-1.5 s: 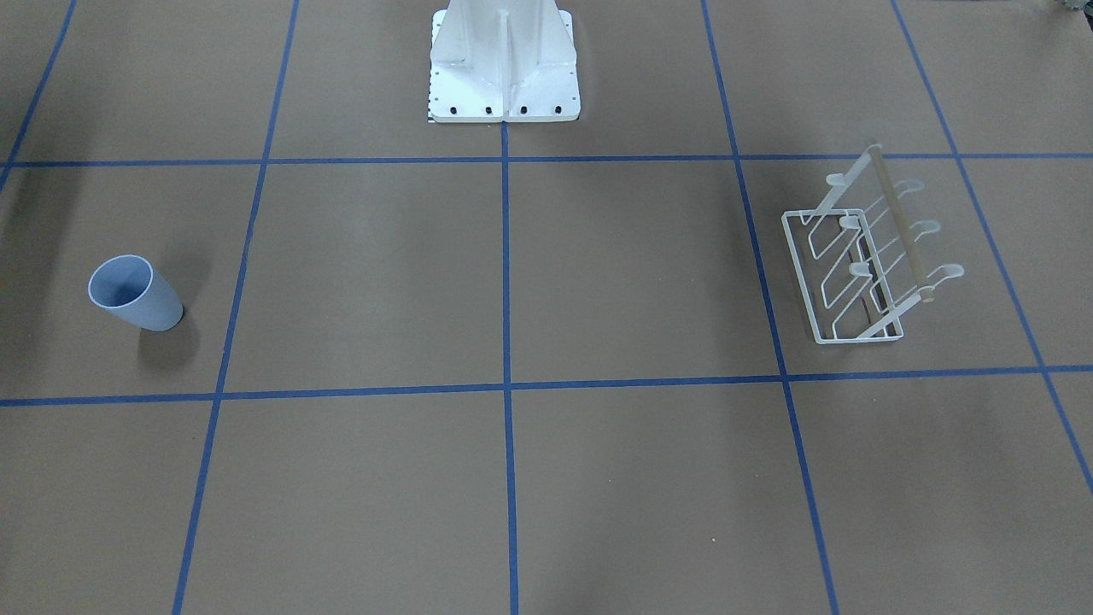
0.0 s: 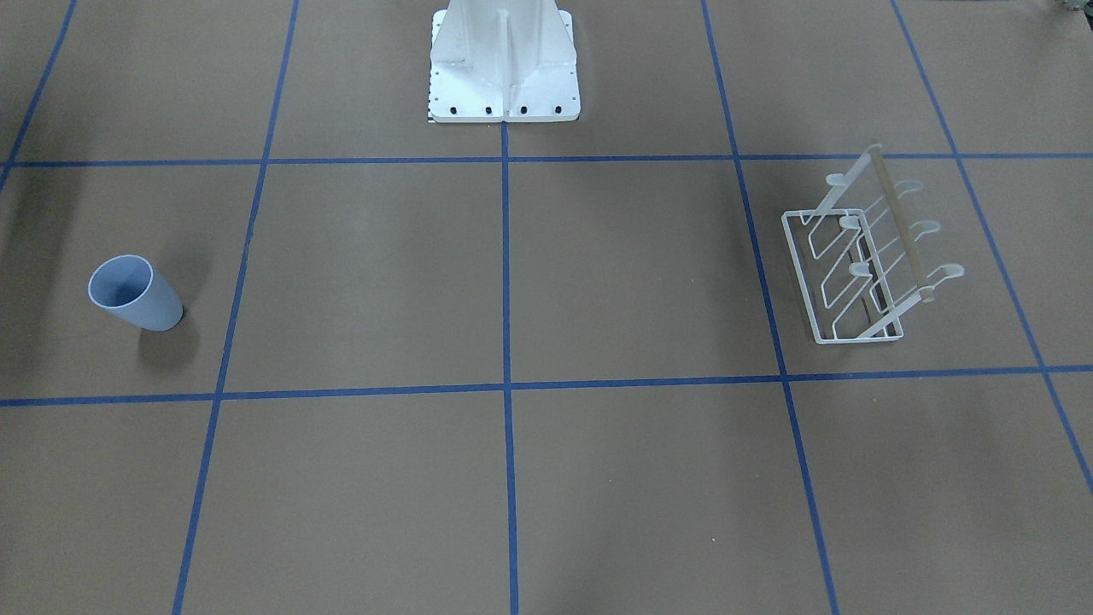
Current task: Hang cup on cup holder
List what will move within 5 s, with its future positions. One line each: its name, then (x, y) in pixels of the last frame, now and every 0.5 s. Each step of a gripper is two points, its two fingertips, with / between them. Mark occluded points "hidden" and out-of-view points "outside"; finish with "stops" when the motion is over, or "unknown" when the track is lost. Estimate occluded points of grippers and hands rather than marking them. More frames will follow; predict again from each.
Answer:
light blue cup: (137, 294) (137, 294) (137, 294) (137, 294) (137, 294) (139, 293) (149, 292) (159, 291) (225, 278) (305, 256) (371, 188)
robot's left gripper: outside outside outside outside outside outside outside outside outside (1091, 293)/(1031, 278) (945, 278)/(899, 246)
robot's right gripper: outside outside outside (51, 269)/outside (100, 276)/(35, 290) (114, 279)/(50, 292) (120, 282)/(72, 292) (119, 291)/(116, 292) (175, 285)/(172, 286) (272, 257)/(269, 258) (383, 194)/(382, 196)

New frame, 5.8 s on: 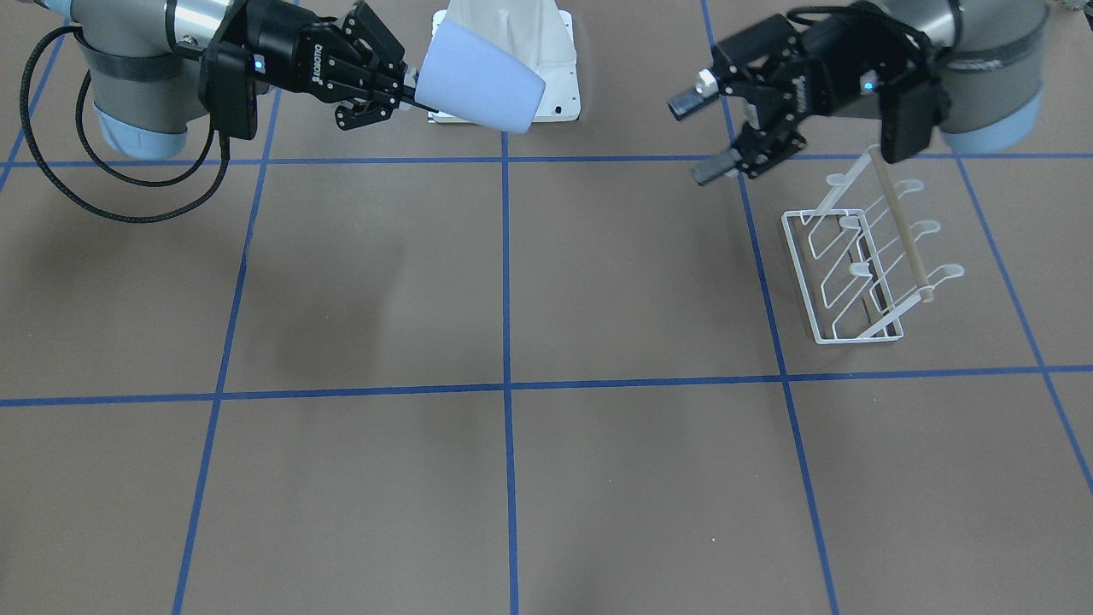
light blue cup: (478, 79) (473, 48) (468, 19) (469, 15) (469, 11) (470, 7) (473, 4) (500, 30) (531, 60) (575, 98) (705, 193)
robot's left gripper: (692, 181)/(673, 122) (611, 116)/(605, 49) (564, 79)/(562, 9) (533, 66)/outside (519, 56)/outside (511, 52)/outside (508, 39)/outside (509, 28)/outside (533, 47)/outside (624, 139)/(610, 98) (747, 224)/(724, 198)
robot's right gripper: (444, 100)/(443, 104) (440, 62)/(440, 66) (438, 39)/(438, 43) (438, 31)/(438, 35) (441, 31)/(441, 35) (443, 29)/(443, 33) outside/(444, 37) outside/(416, 68) (342, 19)/(348, 101) (193, 161)/(187, 225) (8, 325)/outside

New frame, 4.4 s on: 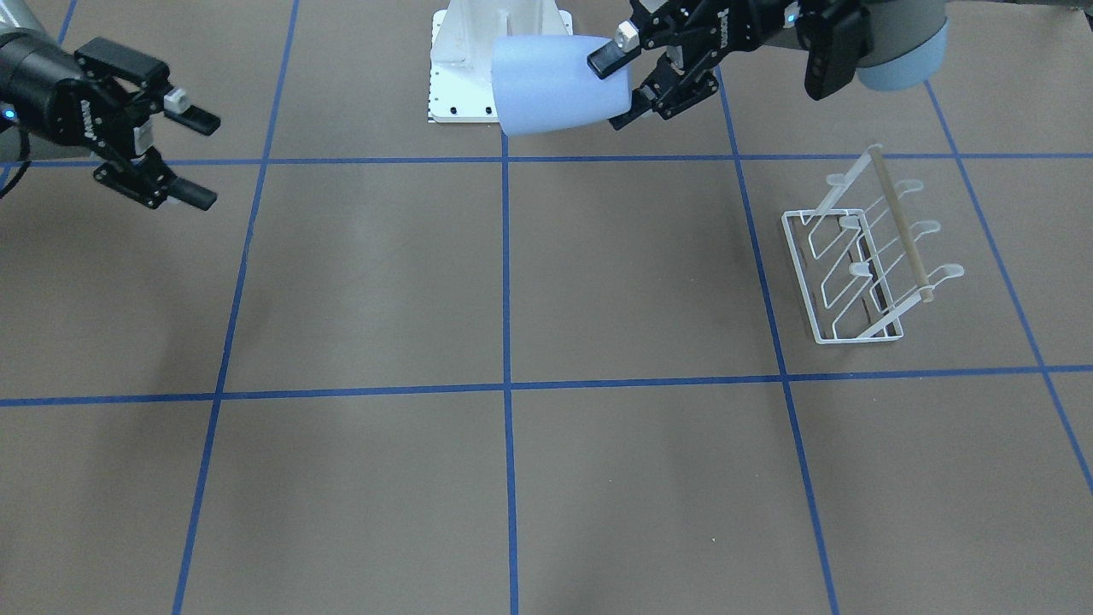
light blue cup: (557, 85) (687, 180) (816, 269) (916, 276) (933, 278) (910, 276) (889, 274) (878, 270) (861, 275) (840, 287) (837, 290)
robot's left gripper: (609, 126)/(598, 82) (728, 214)/(706, 187) (884, 271)/(845, 260) (992, 272)/(936, 272) (993, 275)/(938, 279) (943, 276)/(890, 280) (925, 273)/(874, 276) (912, 268)/(862, 272) (897, 269)/(849, 273) (910, 261)/(843, 266) (951, 260)/(877, 261)
robot's right gripper: (218, 133)/(215, 201) (33, 310)/outside outside outside outside outside outside stops

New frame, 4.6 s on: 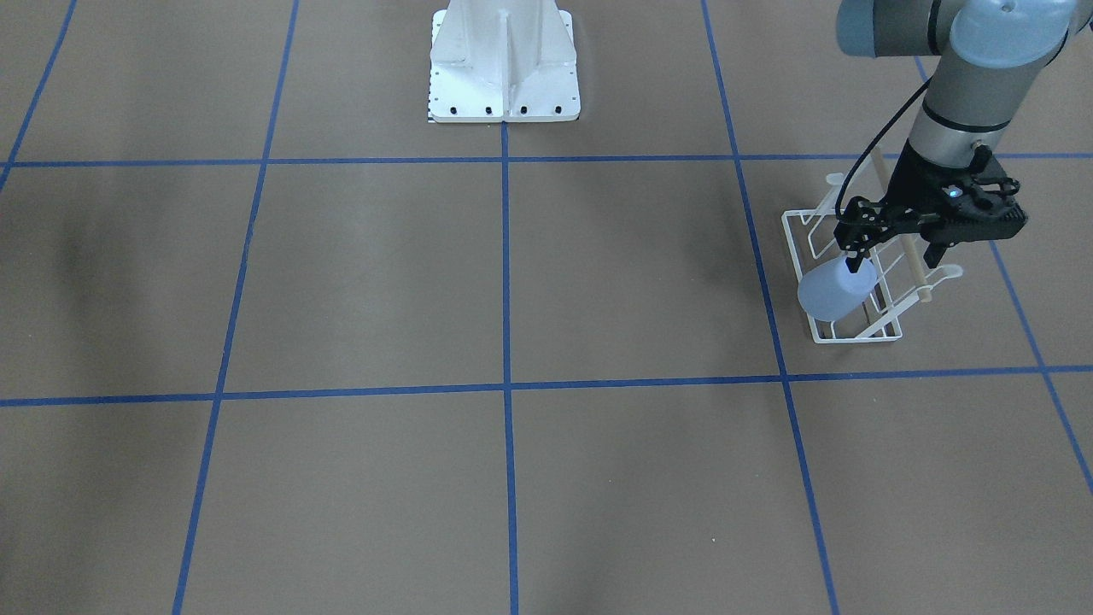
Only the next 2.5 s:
robot's left gripper: (912, 260)/(842, 264) (967, 259)/(892, 259) outside/(1045, 253) outside outside outside

